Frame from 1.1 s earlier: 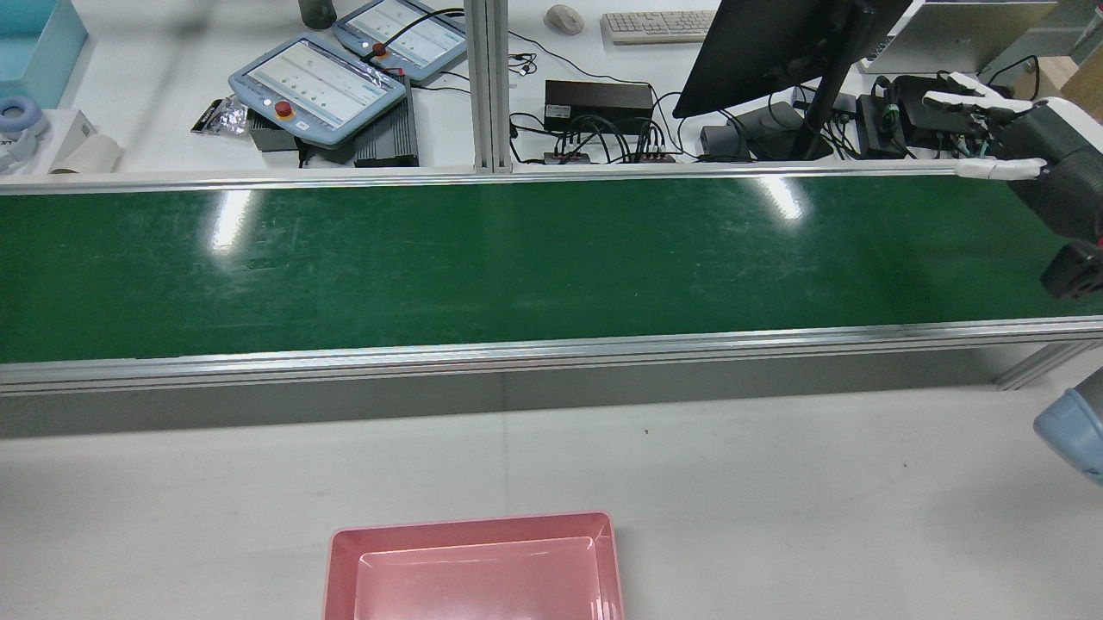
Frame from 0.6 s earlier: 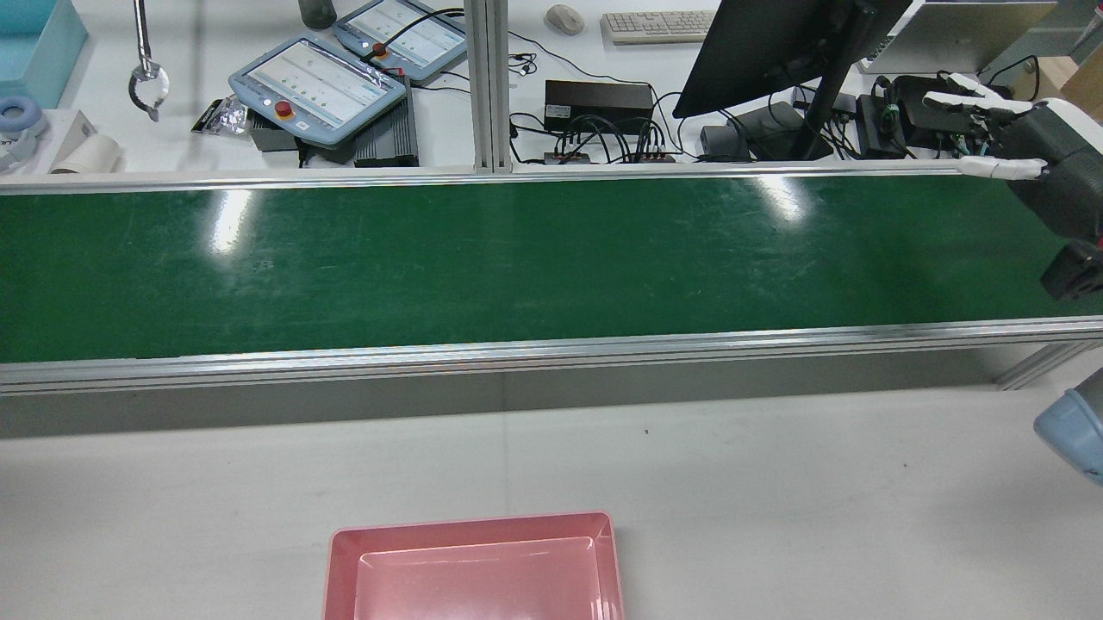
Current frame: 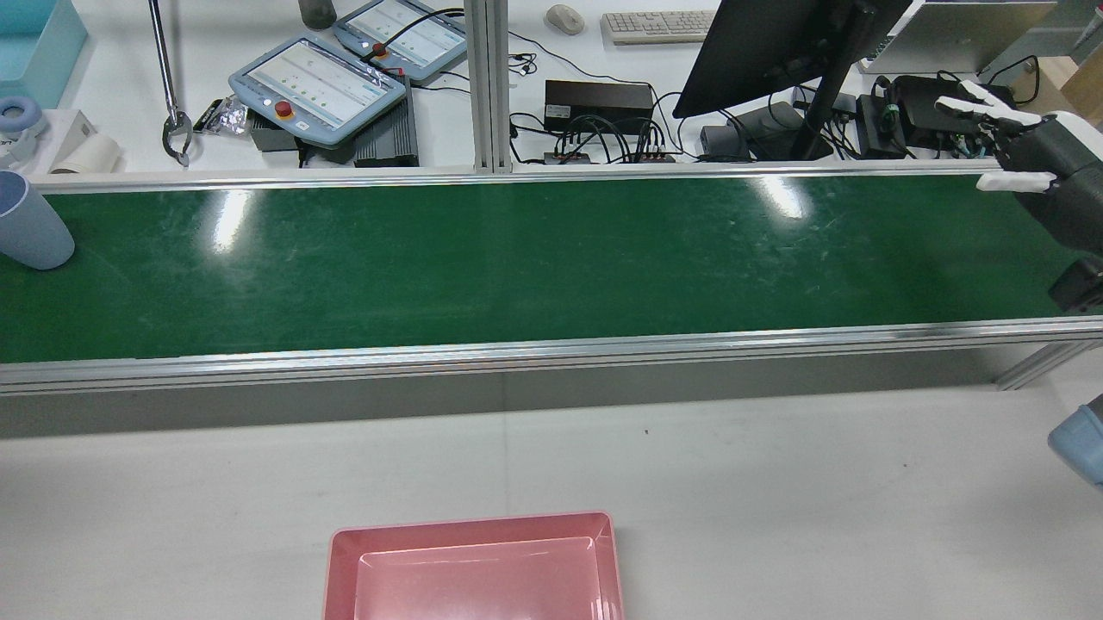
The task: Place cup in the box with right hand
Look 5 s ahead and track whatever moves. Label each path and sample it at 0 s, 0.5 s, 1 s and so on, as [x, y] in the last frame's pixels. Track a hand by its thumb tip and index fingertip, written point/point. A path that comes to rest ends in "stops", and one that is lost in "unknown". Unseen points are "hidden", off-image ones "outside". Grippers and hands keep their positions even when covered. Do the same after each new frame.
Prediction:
light blue plastic cup: [22, 219] [119, 216] [219, 213] [327, 210] [439, 206] [544, 203] [621, 201] [724, 198] [791, 194] [852, 190] [895, 175]
five-fingered robot hand: [981, 183]/[939, 102] [968, 195]/[926, 113] [950, 195]/[906, 111] [963, 165]/[916, 87] [1009, 115]/[957, 52] [994, 127]/[963, 58] [990, 135]/[954, 56] [937, 180]/[901, 99] [906, 197]/[878, 126] [877, 210]/[860, 151] [859, 208]/[847, 155]

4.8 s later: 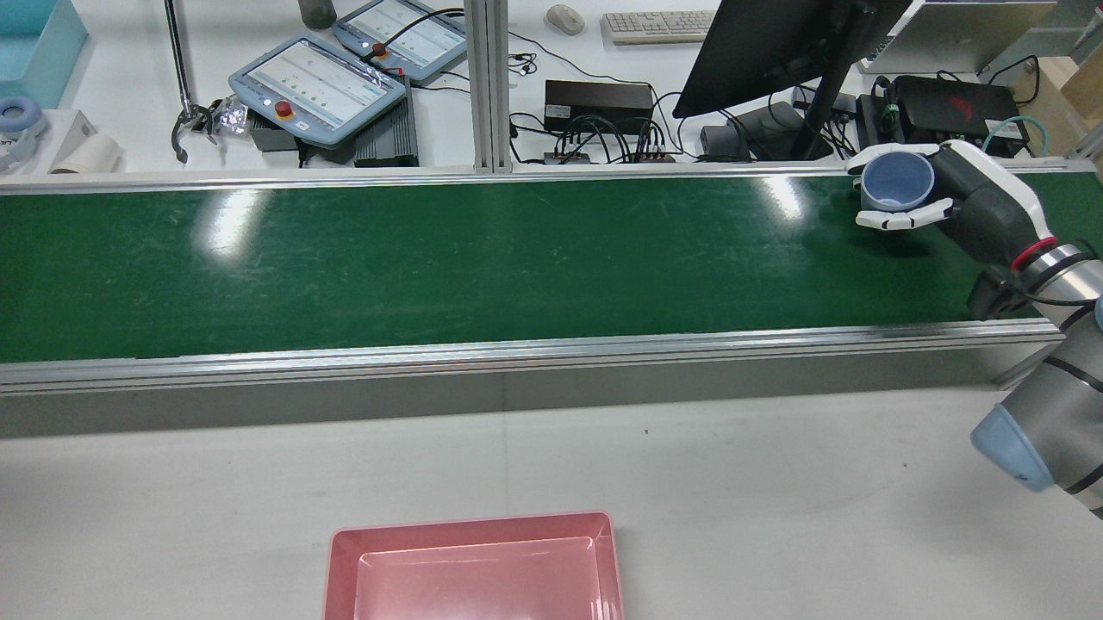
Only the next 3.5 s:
light blue plastic cup: [893, 188] [899, 152] [905, 116] [743, 257] [635, 400] [567, 524] [559, 550] [551, 573]
five-fingered robot hand: [858, 219]/[848, 167] [860, 187]/[844, 133] [861, 156]/[840, 98] [702, 314]/[663, 243] [600, 463]/[550, 374] [594, 514]/[537, 406] [733, 344]/[677, 260] [858, 191]/[803, 129]

